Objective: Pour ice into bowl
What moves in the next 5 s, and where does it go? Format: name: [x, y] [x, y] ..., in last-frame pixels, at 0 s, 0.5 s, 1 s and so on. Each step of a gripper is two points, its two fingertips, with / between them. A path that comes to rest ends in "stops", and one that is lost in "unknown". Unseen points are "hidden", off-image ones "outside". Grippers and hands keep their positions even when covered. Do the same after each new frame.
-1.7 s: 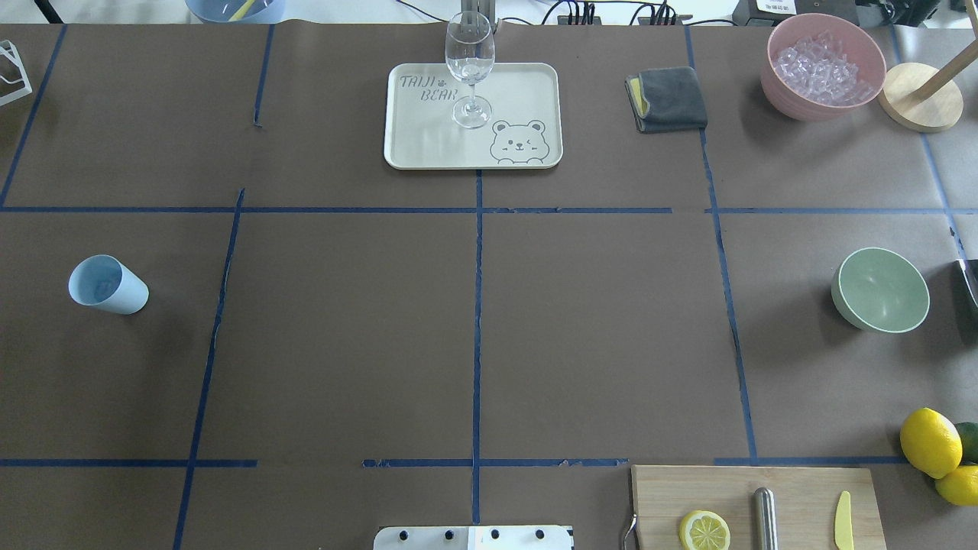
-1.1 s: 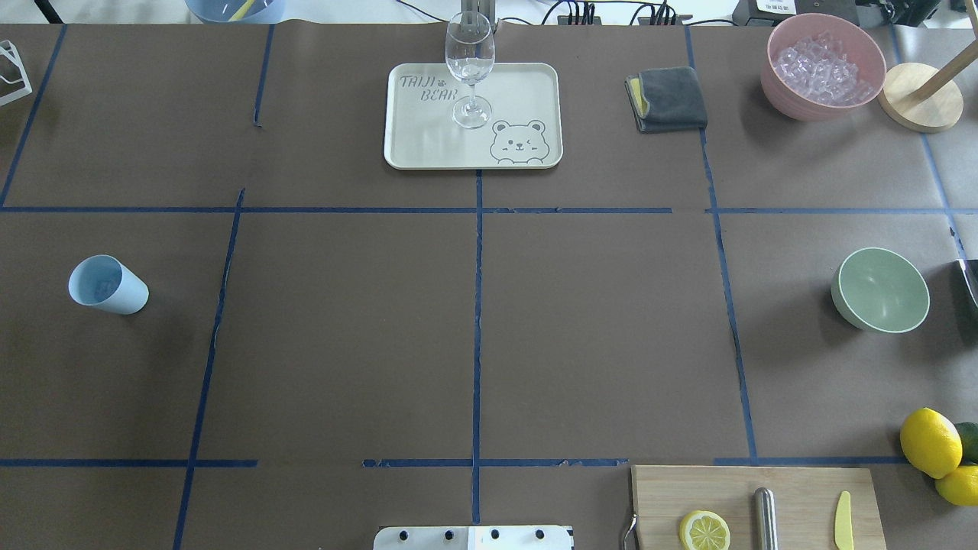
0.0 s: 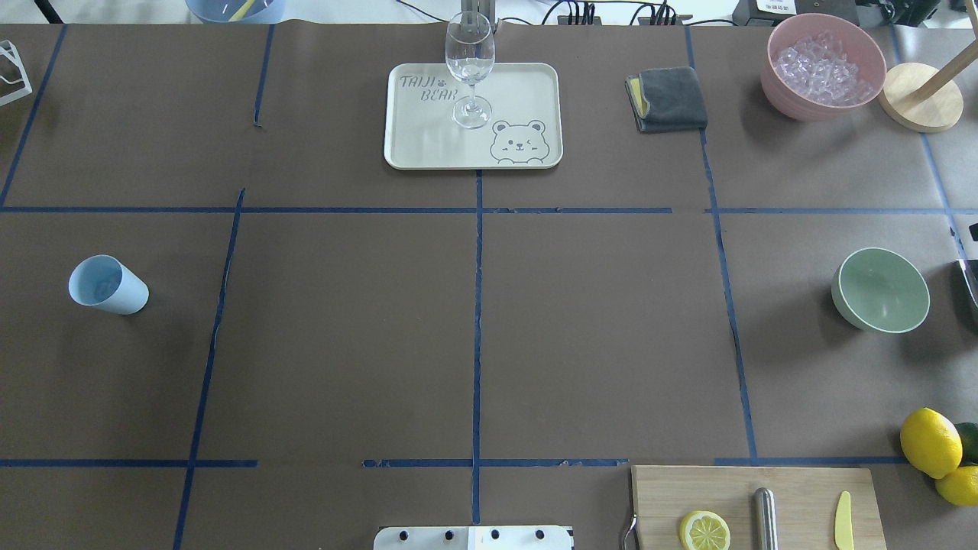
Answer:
green bowl: [880, 290] [880, 290] [880, 290] [880, 290] [873, 286] [807, 243] [639, 199] [459, 224] [399, 253] [381, 278] [382, 280]
robot's right gripper: [976, 230]/outside [941, 280]/outside [896, 290]/[948, 290] [885, 288]/[926, 289] [898, 290]/[901, 290] [862, 249]/[865, 249] [670, 195]/[673, 196] [496, 236]/[500, 236] [432, 263]/[435, 264] [418, 287]/[432, 289] [407, 280]/[457, 289]

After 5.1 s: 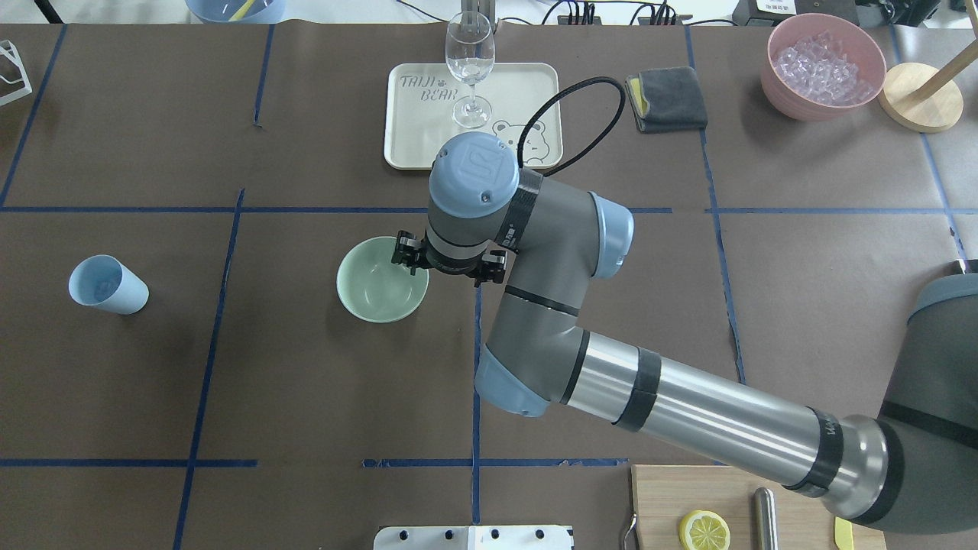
robot's left gripper: outside outside [6, 267]/[63, 267] [41, 313]/[100, 309] [55, 315]/[114, 313] [80, 312]/[138, 312] [81, 308]/[140, 309] [83, 304]/[143, 305] [79, 297]/[139, 298] [93, 284]/[152, 284] [89, 276]/[147, 277]
robot's right gripper: [411, 275]/[468, 285] [503, 241]/[566, 247] [636, 220]/[698, 215] [679, 208]/[742, 201] [682, 205]/[745, 199] stops

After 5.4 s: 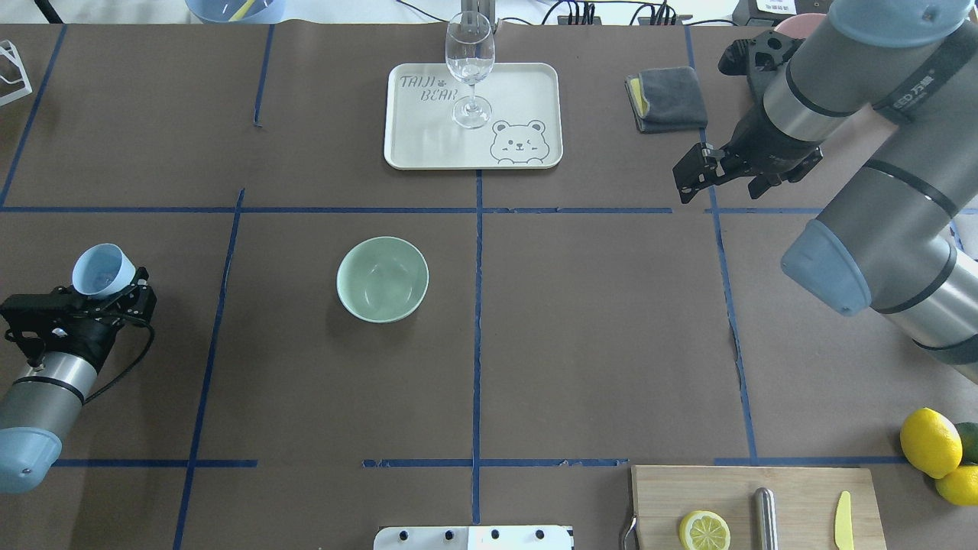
light blue cup: [108, 273] [113, 233] [130, 204] [177, 203] [223, 201] [273, 207] [318, 236] [321, 241] [316, 240] stops
clear ice cubes: hidden hidden hidden hidden hidden [273, 211] [319, 240] [327, 244] hidden hidden [387, 281]
robot's left gripper: [100, 269]/[144, 270] [101, 226]/[147, 230] [129, 190]/[178, 201] [181, 178]/[229, 191] [226, 170]/[275, 186] [253, 194]/[300, 217] [300, 220]/[337, 245] [301, 216]/[325, 245] [319, 208]/[329, 237] [328, 204]/[327, 231] [323, 203]/[315, 228]
robot's right gripper: [684, 198]/[747, 194] [683, 198]/[747, 193] [684, 197]/[747, 193] [688, 198]/[751, 194] [718, 199]/[782, 196] [735, 202]/[800, 199] stops

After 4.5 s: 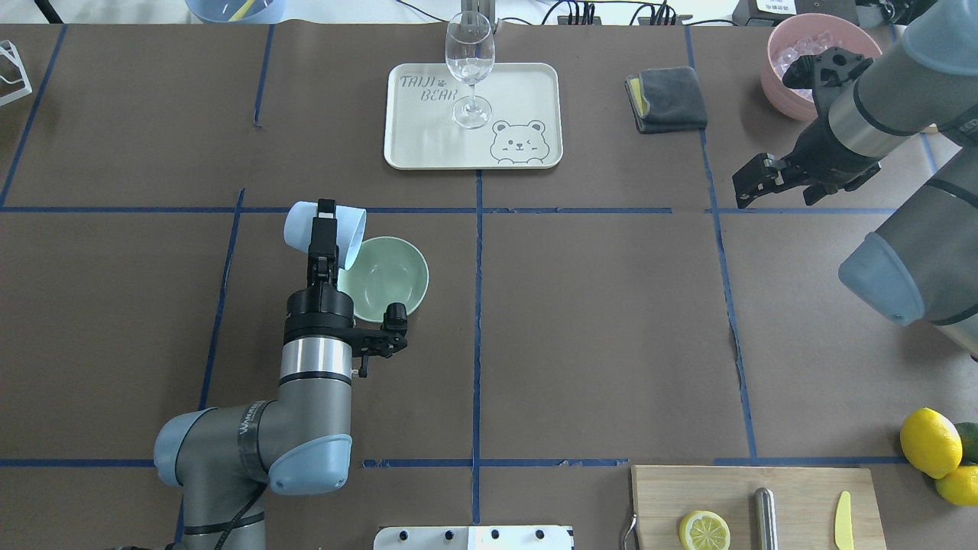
light blue cup: [325, 234] [317, 232] [314, 228] [312, 224] [310, 220] [319, 222] [311, 231] [184, 253] [60, 264] [22, 256] [17, 255]
robot's left gripper: [328, 204]/[326, 230] [322, 203]/[314, 228] [318, 203]/[310, 227] [317, 198]/[313, 223] [302, 189]/[319, 215] [303, 191]/[335, 219] [300, 201]/[336, 229] [176, 225]/[216, 252] [31, 230]/[80, 258] outside/[56, 249] [1, 232]/[60, 249]
robot's right gripper: [741, 203]/[803, 200] [741, 203]/[803, 199] [741, 203]/[803, 199] [742, 200]/[804, 197] [742, 197]/[804, 194] [742, 197]/[804, 194] [742, 197]/[805, 194] [743, 194]/[806, 191] [737, 188]/[800, 185] [728, 180]/[791, 179] [728, 180]/[791, 178]

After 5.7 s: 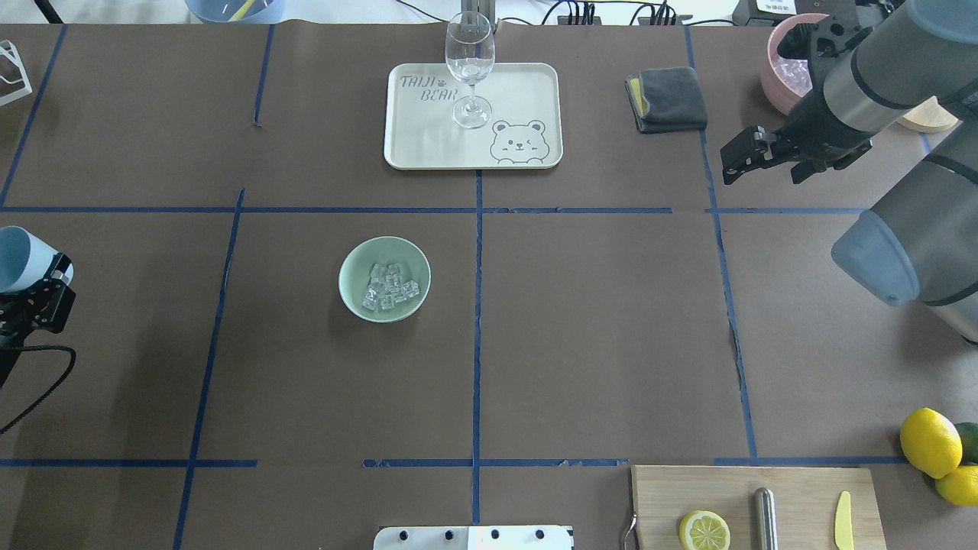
light blue cup: [24, 261] [37, 271] [50, 280] [55, 283] [58, 283] [60, 284] [60, 285] [59, 288] [62, 290] [64, 292] [55, 296]
robot's left gripper: [16, 248]/[65, 255] [23, 250]/[70, 257] [52, 269]/[91, 272] [47, 275]/[87, 277] [58, 272]/[99, 274] [58, 274]/[99, 276] [54, 276]/[95, 278] [49, 278]/[100, 281] [49, 282]/[105, 285] [41, 290]/[97, 297] [2, 297]/[61, 308]
robot's right gripper: [727, 179]/[790, 178] [727, 179]/[790, 178] [728, 180]/[791, 178] [728, 180]/[791, 179] [728, 180]/[791, 179] [728, 180]/[791, 179] [728, 180]/[791, 179] [728, 180]/[791, 179] [728, 179]/[790, 178] [728, 180]/[791, 179] [704, 186]/[767, 188]

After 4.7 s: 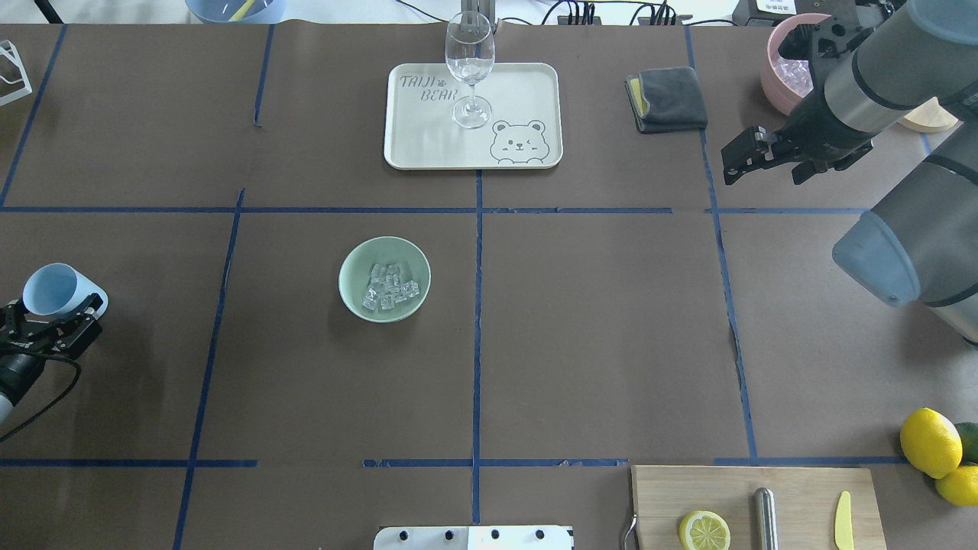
robot's left gripper: [27, 292]/[84, 300] [1, 302]/[59, 313] [15, 315]/[70, 329] [6, 338]/[57, 355] outside/[44, 387] outside/[19, 409] outside/[27, 399] [27, 324]/[76, 336] [64, 279]/[119, 290] [19, 154]/[87, 170] outside/[28, 129]
robot's right gripper: [726, 180]/[789, 180] [693, 190]/[756, 194] [673, 197]/[736, 201] [658, 204]/[721, 208] [630, 215]/[693, 220] [565, 245]/[627, 252] [523, 254]/[585, 262] [513, 263]/[574, 270] [466, 257]/[525, 267] [421, 261]/[478, 270] [406, 283]/[460, 290]

